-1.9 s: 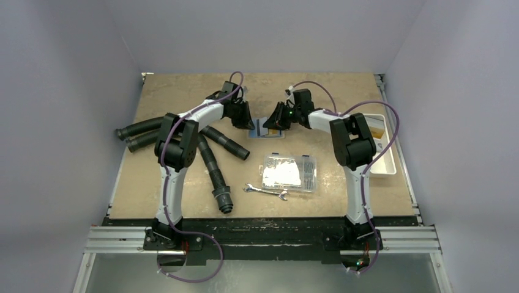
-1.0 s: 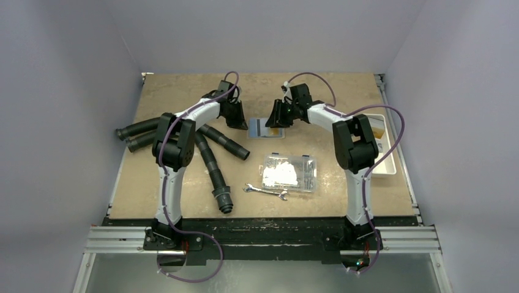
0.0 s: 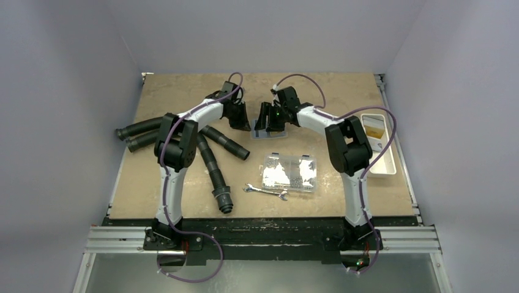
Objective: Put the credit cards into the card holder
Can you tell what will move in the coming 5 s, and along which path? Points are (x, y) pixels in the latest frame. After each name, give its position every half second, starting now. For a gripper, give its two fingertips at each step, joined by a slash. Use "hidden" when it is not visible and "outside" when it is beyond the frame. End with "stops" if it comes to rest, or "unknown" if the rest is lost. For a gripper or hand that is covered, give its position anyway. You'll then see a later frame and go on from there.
robot's left gripper: (249, 130)/(250, 129) (250, 130)/(250, 130) (246, 129)/(251, 128) (239, 120)/(252, 118) (243, 128)/(248, 128) (244, 128)/(247, 128) (249, 129)/(251, 129) (247, 130)/(251, 129) (243, 126)/(254, 125) (239, 122)/(247, 121) (243, 126)/(249, 125)
robot's right gripper: (257, 128)/(268, 130) (252, 128)/(264, 130) (254, 125)/(265, 126) (284, 118)/(296, 121) (275, 120)/(286, 124) (272, 119)/(281, 125) (243, 119)/(251, 122) (282, 114)/(294, 118) (272, 128)/(281, 132) (252, 126)/(262, 128) (255, 128)/(260, 130)

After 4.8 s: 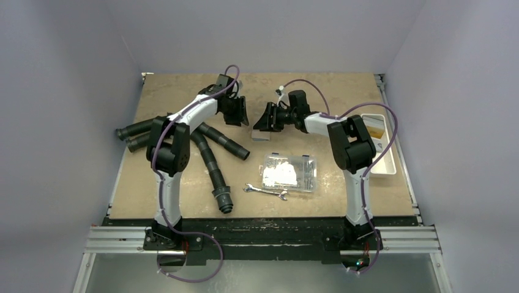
robot's left gripper: (241, 125)/(249, 124) (244, 126)/(252, 125) (242, 126)/(254, 125) (247, 122)/(254, 122) (248, 123)/(253, 123) stops
robot's right gripper: (254, 127)/(260, 129) (256, 128)/(260, 130) (256, 128)/(260, 130) (256, 129)/(260, 130) (256, 129)/(260, 130) (256, 129)/(260, 130) (256, 129)/(260, 130) (261, 128)/(262, 129) (259, 128)/(260, 128) (266, 120)/(268, 120) (263, 125)/(264, 125)

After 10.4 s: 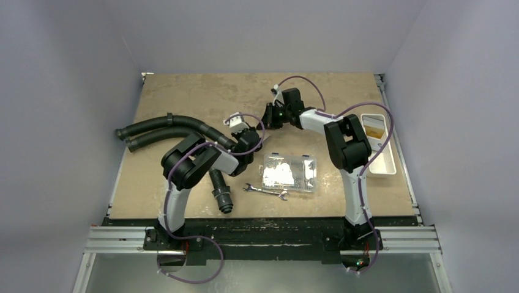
robot's left gripper: (253, 134)/(254, 133) (254, 133)/(255, 132) (254, 136)/(255, 135) (250, 137)/(259, 135) (243, 146)/(249, 145) (250, 142)/(253, 141) (241, 128)/(249, 128) (245, 138)/(253, 136) (245, 130)/(253, 128) (240, 122)/(253, 121) (252, 119)/(261, 120)
robot's right gripper: (257, 129)/(258, 129) (258, 129)/(258, 129) (257, 132)/(259, 132) (261, 127)/(267, 128) (261, 135)/(269, 137) (263, 139)/(268, 141) (266, 139)/(272, 141) (267, 121)/(272, 123) (264, 137)/(269, 139) (269, 129)/(274, 130) (268, 125)/(270, 125)

